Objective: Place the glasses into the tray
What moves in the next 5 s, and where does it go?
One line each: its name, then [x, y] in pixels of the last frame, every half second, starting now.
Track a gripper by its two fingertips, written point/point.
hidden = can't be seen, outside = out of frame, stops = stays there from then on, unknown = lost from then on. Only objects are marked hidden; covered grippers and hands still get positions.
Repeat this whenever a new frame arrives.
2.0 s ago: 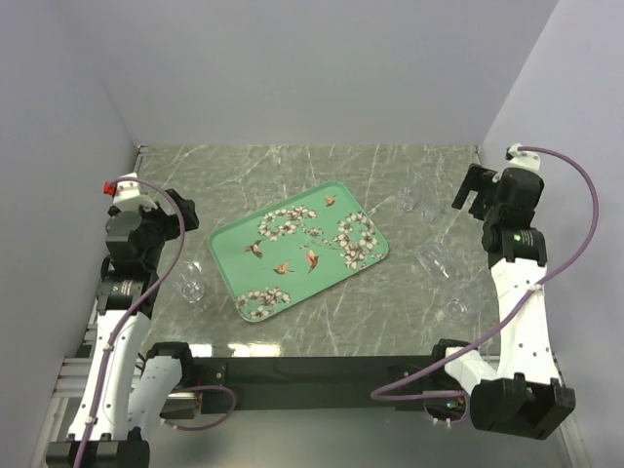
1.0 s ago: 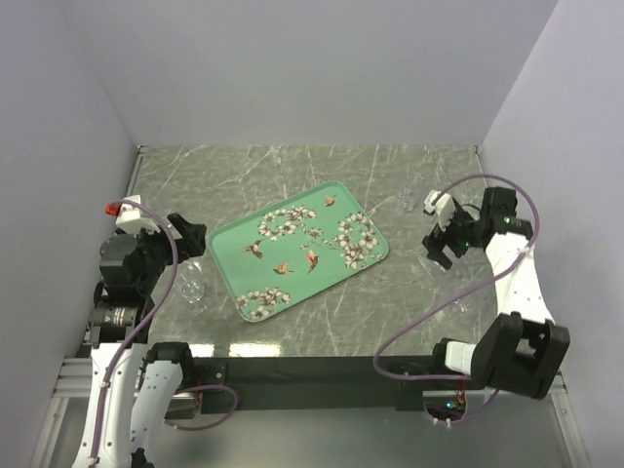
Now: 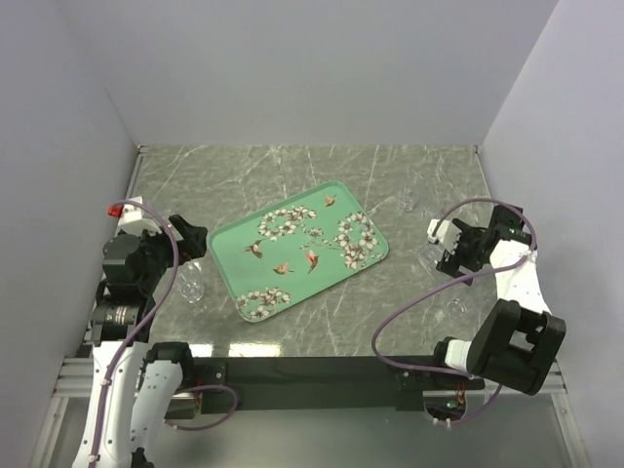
large clear glass: [433, 258] [430, 255] [426, 251] [422, 250] [409, 240] [375, 215] [353, 208] [345, 204] [338, 202] stops
robot's left gripper: [172, 236]/[205, 228] [172, 236]/[204, 227] [170, 239]/[202, 228] [169, 238]/[201, 226] [170, 238]/[201, 225] [171, 237]/[201, 225] [171, 238]/[200, 225] [171, 238]/[199, 224] [170, 241]/[198, 224] [171, 253]/[194, 229] [176, 275]/[195, 244]
robot's right gripper: [450, 273]/[460, 245] [443, 270]/[450, 246] [443, 250]/[444, 245] [439, 238]/[439, 238] [435, 233]/[435, 233] [399, 205]/[399, 205] [362, 199]/[362, 199] [356, 202]/[356, 202] [351, 201]/[358, 200] [346, 186]/[370, 178] [365, 205]/[384, 187]

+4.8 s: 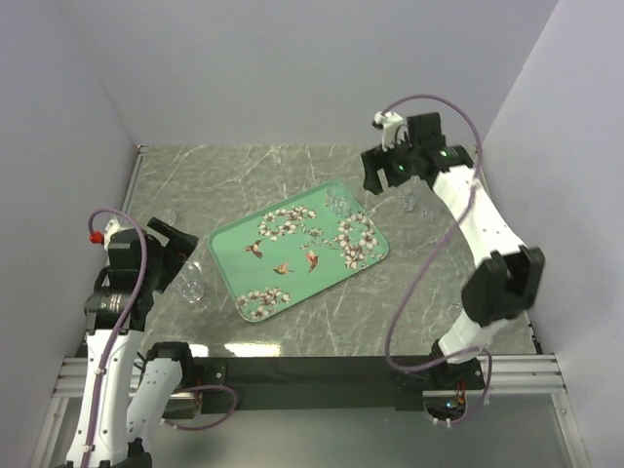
faceted clear glass: [190, 282] [190, 282] [190, 282] [190, 282] [189, 282] [197, 268] [218, 244] [249, 224] [279, 207] [300, 201] [311, 203]
robot's left gripper: [174, 267]/[195, 238] [175, 283]/[195, 251] [174, 298]/[193, 266] [177, 279]/[195, 252] [190, 269]/[196, 264] [197, 261]/[198, 260] [224, 227]/[225, 226] [262, 207]/[263, 206] [288, 196]/[289, 196] [303, 184]/[304, 184] [316, 193]/[317, 193]
robot's right gripper: [364, 187]/[387, 173] [363, 221]/[380, 202] [362, 230]/[378, 211] [363, 235]/[379, 215] [363, 236]/[379, 217] [366, 235]/[383, 216] [369, 233]/[386, 215] [375, 234]/[393, 217] [381, 235]/[400, 219] [385, 235]/[404, 220] [386, 234]/[405, 219]

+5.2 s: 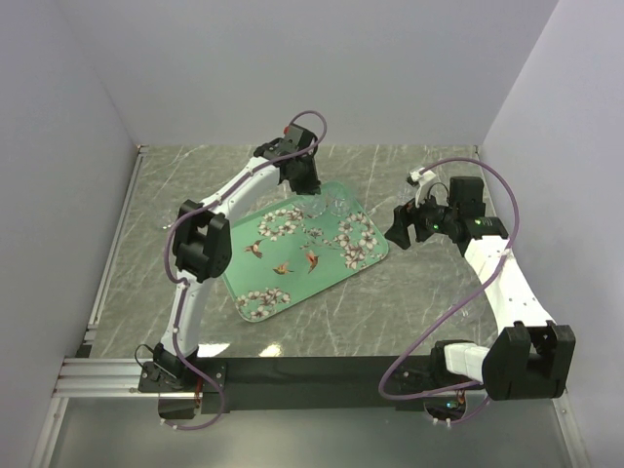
clear tumbler: [407, 197] [407, 197] [407, 197] [407, 197] [407, 197] [407, 197] [407, 197] [396, 205] [373, 223] [360, 228] [357, 224]
robot's left gripper: [315, 194]/[320, 192] [311, 194]/[331, 189] [282, 182]/[308, 176] [215, 207]/[251, 196] [196, 236]/[230, 220] [188, 240]/[223, 222] [184, 241]/[218, 222] [185, 247]/[217, 227] stops
robot's right gripper: [386, 234]/[405, 219] [392, 230]/[412, 216] [395, 200]/[417, 192] [399, 183]/[420, 180] [393, 193]/[409, 187] [393, 196]/[398, 193] [396, 194]/[396, 194] [389, 201]/[389, 201] [367, 230]/[367, 230] [357, 229]/[357, 229] [356, 226]/[359, 217]

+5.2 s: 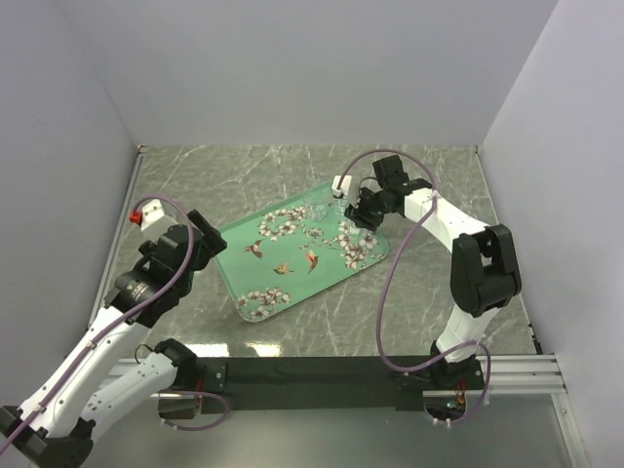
round clear glass: hidden [165, 216] hidden [165, 216] [165, 216] [165, 216] [162, 210] [171, 204] [196, 212] [220, 225] [237, 237]
robot's left gripper: [185, 251]/[216, 231] [184, 255]/[212, 232] [176, 246]/[200, 221] [160, 248]/[175, 219] [151, 239]/[162, 210] [147, 220]/[151, 198] [150, 215]/[150, 214] [155, 211]/[155, 210] [179, 219]/[179, 219] [207, 231]/[207, 230] [224, 243]/[225, 243]
robot's right gripper: [356, 226]/[359, 213] [359, 217]/[365, 204] [375, 219]/[384, 208] [391, 218]/[401, 209] [394, 219]/[404, 211] [395, 219]/[405, 211] [395, 219]/[406, 211] [394, 219]/[404, 211] [391, 221]/[401, 213] stops

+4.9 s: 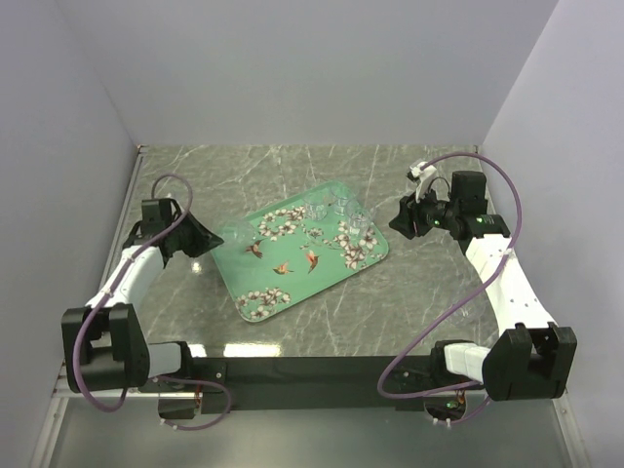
robot's left gripper: [221, 241]/[222, 241] [230, 248]/[231, 248] [223, 250]/[224, 250] [213, 242]/[216, 240] [200, 241]/[225, 227] [182, 232]/[213, 215] [170, 236]/[202, 218] [168, 239]/[200, 222] stops
robot's right gripper: [390, 223]/[399, 215] [390, 224]/[399, 216] [390, 224]/[399, 216] [390, 224]/[399, 216] [392, 228]/[402, 220] [411, 225]/[422, 217] [435, 218]/[447, 213] [438, 201]/[448, 198] [418, 208]/[427, 203] [419, 210]/[426, 206] [421, 211]/[421, 211]

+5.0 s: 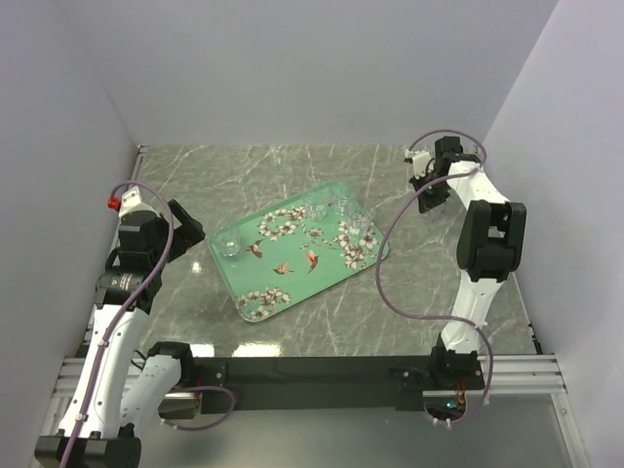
small clear glass: [430, 211] [425, 227] [400, 248] [366, 256] [334, 245] [330, 235] stops
robot's left gripper: [168, 243]/[199, 224] [170, 246]/[200, 228] [171, 246]/[201, 227] [171, 248]/[201, 229] [171, 250]/[200, 231] [171, 250]/[200, 230] [171, 250]/[201, 231] [172, 243]/[201, 224] [178, 236]/[207, 217] [189, 229]/[218, 212] [197, 224]/[225, 207]
robot's right gripper: [421, 212]/[421, 212] [419, 229]/[419, 229] [397, 252]/[397, 252] [366, 259]/[366, 259] [331, 241]/[331, 241] [327, 231]/[327, 231] [327, 233]/[331, 223] [349, 215]/[355, 203] [404, 252]/[414, 242] [447, 291]/[460, 283] [451, 307]/[465, 299]

